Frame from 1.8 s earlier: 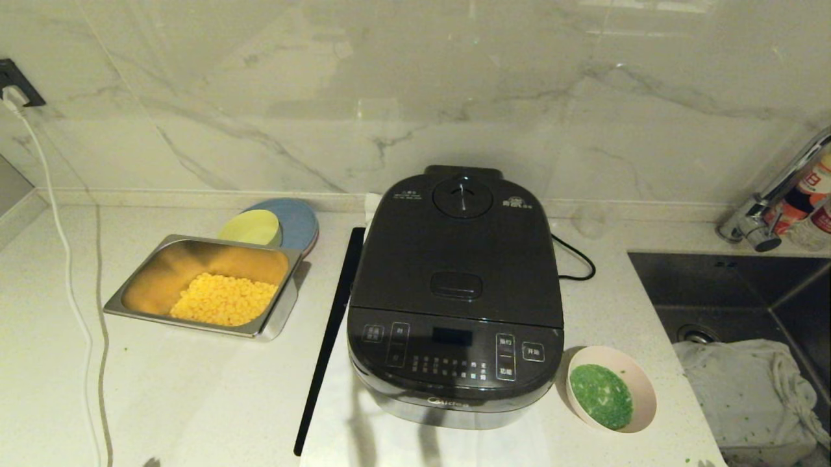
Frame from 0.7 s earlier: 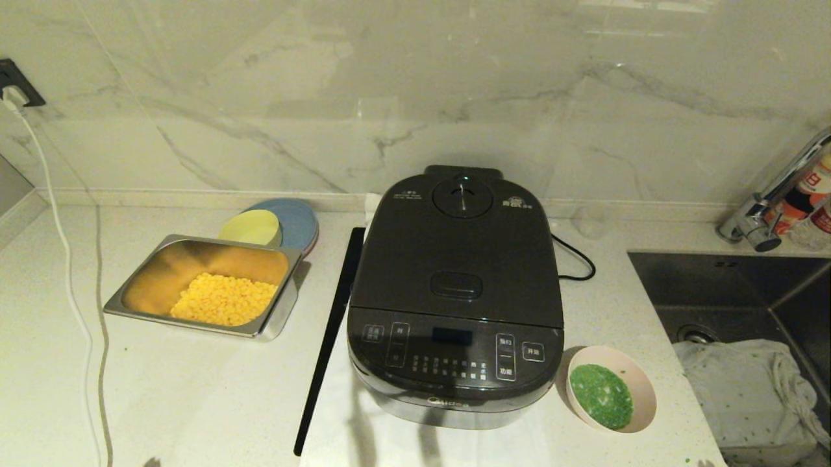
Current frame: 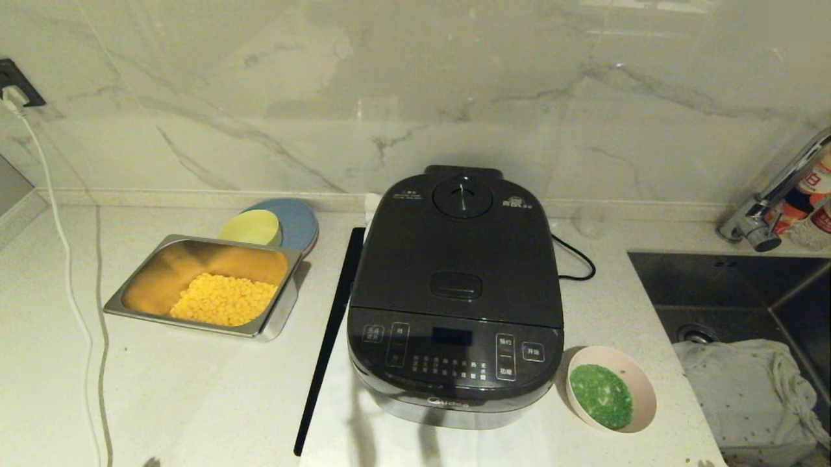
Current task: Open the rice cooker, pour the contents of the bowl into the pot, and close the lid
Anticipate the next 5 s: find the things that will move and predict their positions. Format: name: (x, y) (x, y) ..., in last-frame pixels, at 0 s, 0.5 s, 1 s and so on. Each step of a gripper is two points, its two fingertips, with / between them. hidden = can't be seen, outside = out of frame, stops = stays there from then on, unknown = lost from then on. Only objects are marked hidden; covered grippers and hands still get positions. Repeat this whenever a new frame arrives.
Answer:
black rice cooker lid: (458, 246) (458, 246) (458, 246) (458, 246) (458, 246) (458, 246) (458, 246) (458, 246) (458, 246) (461, 238) (469, 187)
robot's left gripper: outside outside (39, 321)/(40, 322) (224, 268)/(225, 268) (333, 247)/(334, 247) (397, 256)/(398, 256) (436, 270)/(437, 270) (443, 285)/(444, 285) (439, 288)/(440, 288) (438, 285)/(439, 285) (432, 216)/(433, 215)

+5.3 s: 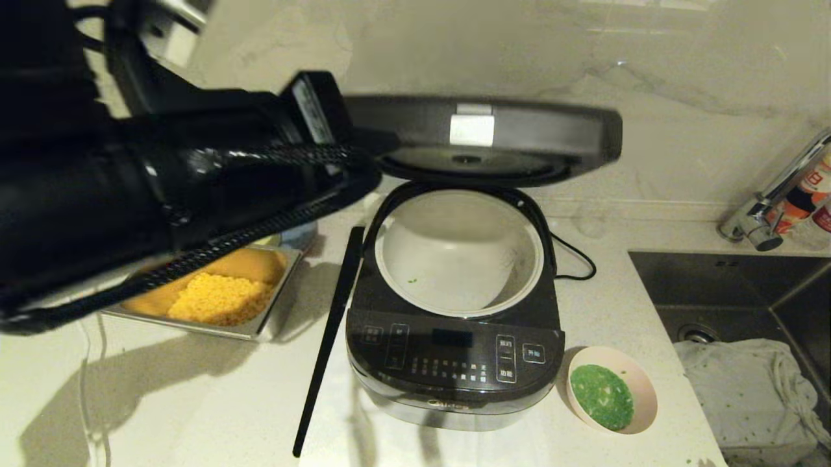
black rice cooker lid: (475, 140) (478, 109) (478, 106) (478, 106) (478, 105) (479, 95) (480, 83) stops
robot's left gripper: (397, 147)/(398, 146) (284, 144)/(285, 143) (361, 269)/(362, 269) (425, 162)/(426, 162) (458, 129)/(459, 129) (461, 107)/(463, 107) (449, 94)/(450, 94) (452, 91)/(453, 91) (435, 111)/(436, 111) (322, 146)/(323, 146) outside

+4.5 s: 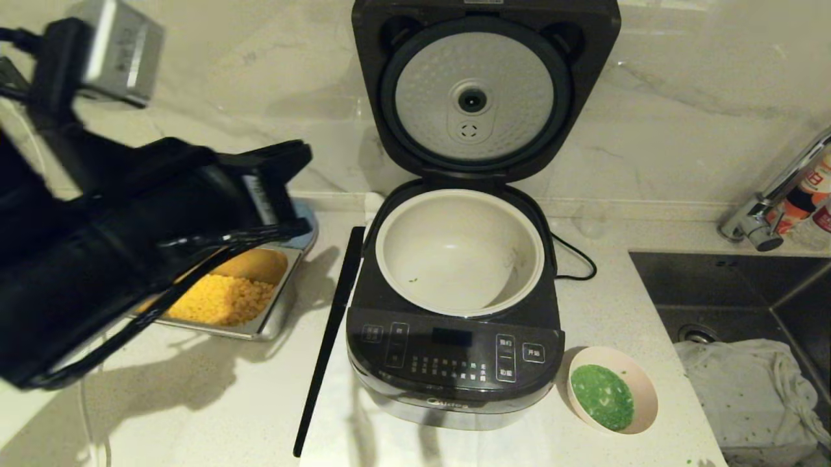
robot's left gripper: (308, 150)/(309, 150) outside outside outside outside stops
robot's right gripper: outside outside outside outside outside outside outside outside outside outside (824, 193)/(827, 193)

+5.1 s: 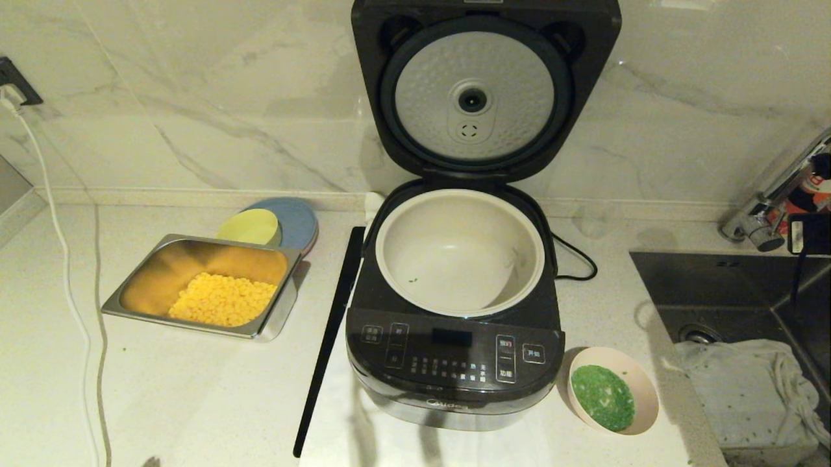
robot's right gripper: (818, 191)/(820, 191) (790, 175)/(792, 175) (774, 170)/(776, 170) (776, 168)/(778, 168) (772, 173)/(774, 172) (767, 179)/(768, 179) (765, 194)/(767, 193) (771, 199)/(773, 199) (775, 180)/(777, 180) (768, 232)/(769, 232) (724, 354)/(726, 354)

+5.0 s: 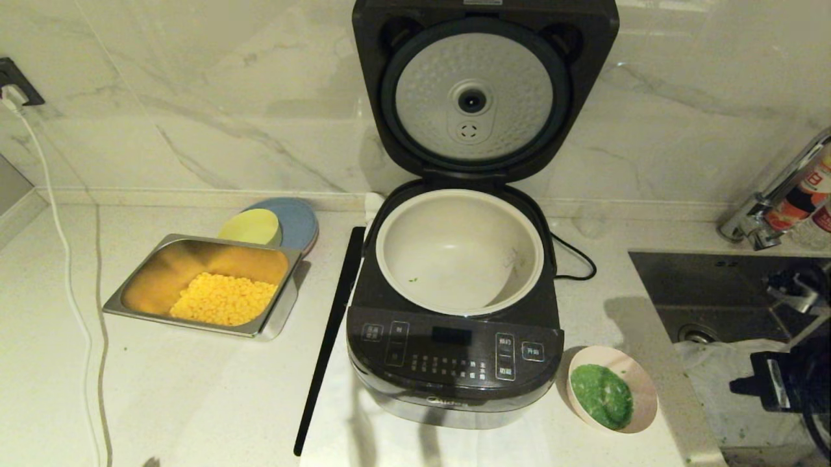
pink bowl of chopped greens: (612, 389) (612, 389) (612, 389) (612, 389) (615, 385) (617, 381) (618, 377) (620, 370) (637, 360) (673, 347) (723, 336)
robot's right gripper: (724, 354)/(726, 354) (671, 368)/(707, 372) (636, 360)/(691, 370) (623, 351)/(683, 364) (612, 335)/(674, 349) (608, 333)/(670, 348) (609, 340)/(667, 353) (633, 348)/(640, 349) (638, 342)/(640, 343) (668, 333)/(670, 333) (742, 327)/(744, 328)

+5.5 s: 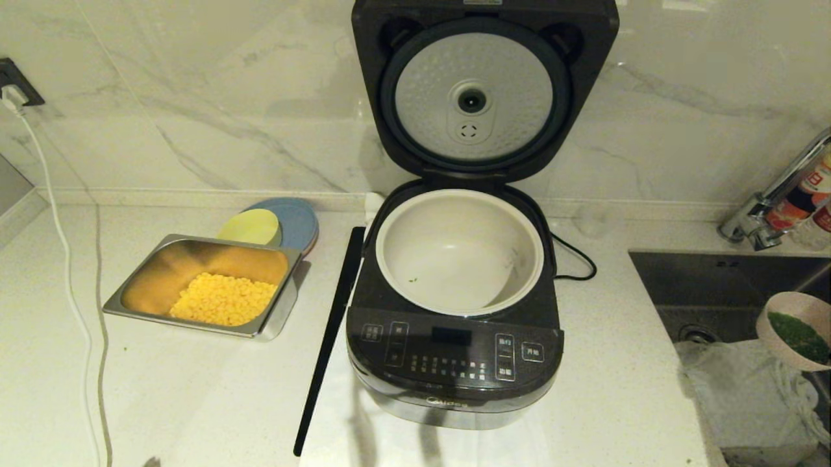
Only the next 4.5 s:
pink bowl of chopped greens: (805, 332) (830, 335) (830, 333) (830, 334) (830, 333) (775, 321) (718, 305) (664, 278) (610, 251) (574, 233)
robot's right gripper: (830, 333)/outside outside outside outside outside (792, 320)/(793, 322) (737, 298)/(739, 299) (705, 263)/(707, 264) (645, 226)/(647, 226) (562, 215)/(564, 215)

